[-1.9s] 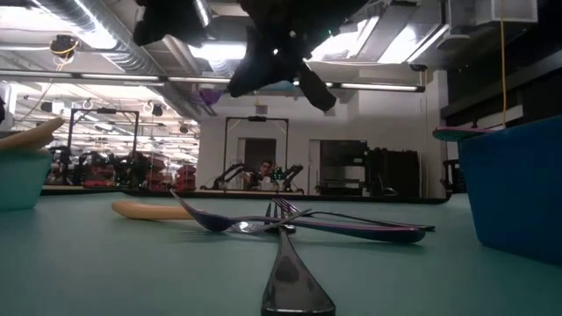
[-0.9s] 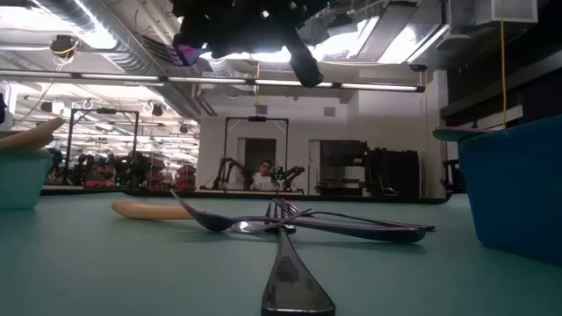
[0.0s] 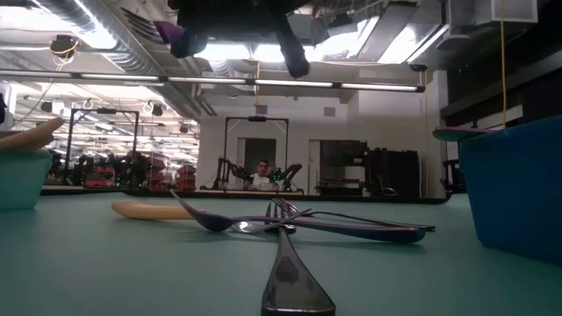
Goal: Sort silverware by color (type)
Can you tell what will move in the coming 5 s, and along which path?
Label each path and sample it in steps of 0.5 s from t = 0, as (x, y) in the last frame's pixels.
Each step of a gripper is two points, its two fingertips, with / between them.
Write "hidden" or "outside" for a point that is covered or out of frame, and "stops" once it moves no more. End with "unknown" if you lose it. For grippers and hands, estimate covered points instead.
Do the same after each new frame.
iridescent fork: (202, 32) (201, 27) (200, 31) (201, 37) (208, 50) (240, 60) (292, 60) (344, 60) (374, 55) (376, 48) (376, 49)
robot's left gripper: (240, 39)/(243, 30) (239, 34)/(242, 25) (242, 28)/(242, 28) (239, 31)/(239, 31) (245, 44)/(245, 44) (282, 44)/(282, 44) (371, 27)/(371, 27) (379, 36)/(379, 36) (382, 10)/(382, 10) (381, 2)/(381, 2) (380, 4)/(380, 4)
robot's right gripper: (200, 37)/(200, 37) (194, 25)/(194, 25) (194, 26)/(194, 26) (196, 30)/(194, 23) (231, 47)/(224, 32) (325, 50)/(320, 41) (392, 42)/(392, 37) (402, 31)/(402, 35) outside outside outside

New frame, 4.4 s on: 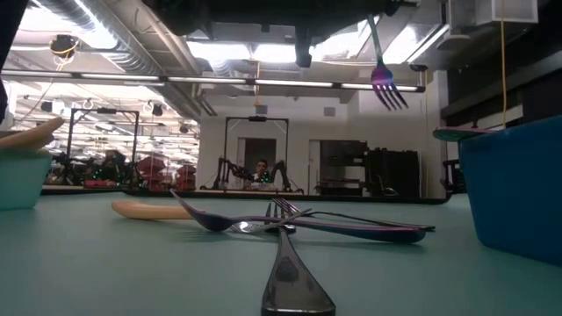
iridescent fork: (376, 48) (376, 49) (376, 49) (374, 52) (373, 51) (379, 51) (400, 55) (423, 57) hidden hidden hidden
robot's left gripper: (381, 4)/(381, 4) (380, 4)/(380, 4) (380, 5)/(380, 5) (379, 7)/(379, 6) (377, 10)/(379, 8) (376, 14)/(381, 5) (377, 27)/(382, 18) (372, 64)/(377, 57) stops
robot's right gripper: outside outside outside outside outside outside (361, 14)/(361, 14) (386, 1)/(386, 1) outside outside (538, 41)/(538, 41)

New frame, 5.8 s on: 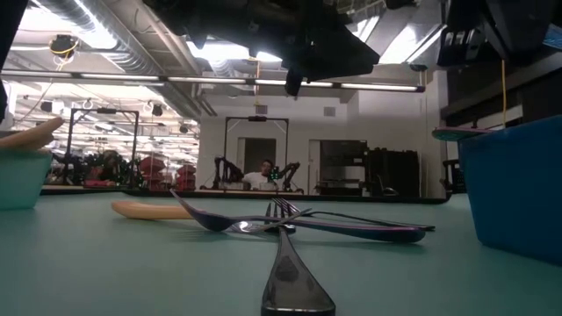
iridescent fork: (557, 39) (549, 73) (540, 81) hidden hidden hidden hidden hidden hidden hidden hidden
black metal fork: (351, 217) (351, 217) (351, 217) (351, 217) (351, 217) (351, 217) (351, 217) (351, 217) (351, 217) (348, 215) (355, 203)
robot's left gripper: (372, 68)/(376, 60) (371, 68)/(376, 61) (371, 68)/(376, 61) (369, 76)/(373, 70) (346, 122)/(347, 120) (358, 101)/(360, 97) (388, 145)/(389, 142) (335, 191)/(333, 191) (329, 216)/(326, 217) (323, 224)/(322, 225) (320, 226)/(320, 226)
robot's right gripper: (527, 66)/(527, 66) (526, 65)/(514, 83) (519, 66)/(508, 86) outside/(560, 101) outside/(556, 84) (511, 30)/(495, 43) (513, 28)/(497, 41) (515, 29)/(498, 42) (515, 29)/(498, 42) (515, 30)/(498, 42) (507, 43)/(491, 51)

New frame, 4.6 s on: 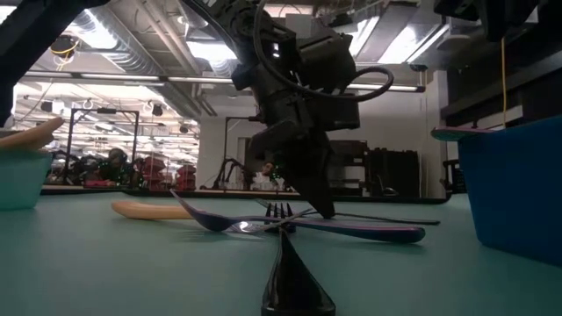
black metal fork: (347, 215) (357, 200) (368, 181) (385, 145) (402, 108) (417, 79) (419, 76) (421, 74) (425, 75) (429, 77) (435, 72)
robot's left gripper: (322, 225)/(321, 225) (322, 224)/(322, 224) (364, 179)/(364, 179) (395, 117)/(396, 117) (410, 86)/(410, 86) (422, 71)/(423, 70) (428, 66)/(428, 66) (431, 61)/(431, 60) (430, 61)/(431, 61) (427, 63)/(432, 60) (413, 91)/(421, 87)
robot's right gripper: (516, 30)/(498, 42) (510, 44)/(494, 52) (507, 72)/(497, 79) (461, 82)/(464, 87) (440, 69)/(447, 75) (435, 60)/(442, 66) (432, 54)/(439, 61) (430, 52)/(437, 59) (430, 51)/(431, 52) (426, 48)/(426, 48) (427, 43)/(427, 43)

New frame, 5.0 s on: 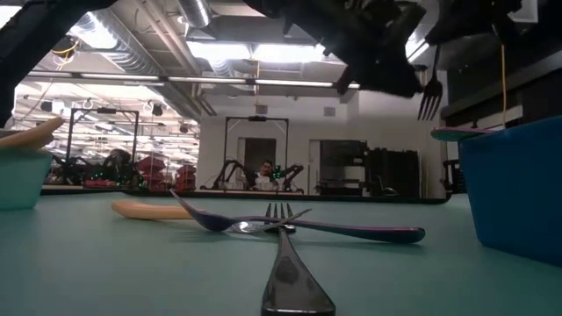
black metal fork: (435, 72) (514, 31) (544, 48) hidden hidden hidden hidden hidden hidden hidden hidden
robot's left gripper: (413, 91)/(421, 87) (390, 120)/(396, 118) (390, 120)/(396, 118) (390, 120)/(396, 118) (390, 120)/(396, 118) (390, 120)/(396, 118) (390, 120)/(396, 118) (390, 120)/(396, 118) (384, 127)/(390, 125) (352, 147)/(355, 146) (291, 161)/(288, 161)
robot's right gripper: (427, 43)/(427, 43) (489, 30)/(489, 30) outside outside outside outside stops

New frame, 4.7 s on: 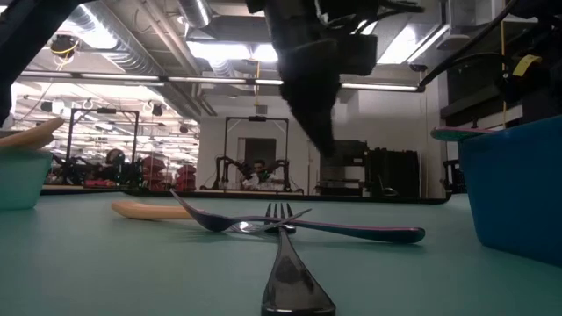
wooden-handled fork: (211, 216) (211, 216) (211, 216) (215, 215) (222, 215) (227, 214) (227, 214) (225, 214) (234, 193) (247, 167) (254, 151)
iridescent fork: (299, 223) (299, 223) (299, 223) (302, 223) (307, 222) (312, 222) (312, 222) (311, 222) (318, 207) (328, 188) (335, 176)
glossy dark metal fork: (287, 259) (287, 259) (287, 259) (287, 259) (287, 259) (287, 259) (287, 259) (287, 259) (285, 255) (283, 250) (282, 247)
robot's left gripper: (328, 155)/(329, 154) (274, 157)/(271, 157) (234, 130)/(227, 128) (151, 168)/(139, 166) (140, 204)/(126, 204) (170, 190)/(156, 189) (192, 206)/(179, 207) (182, 230)/(170, 233) (185, 227)/(177, 229) (206, 186)/(200, 189) (237, 144)/(232, 149)
robot's right gripper: outside outside outside outside outside outside outside outside outside (530, 113)/(530, 116) (449, 63)/(448, 71)

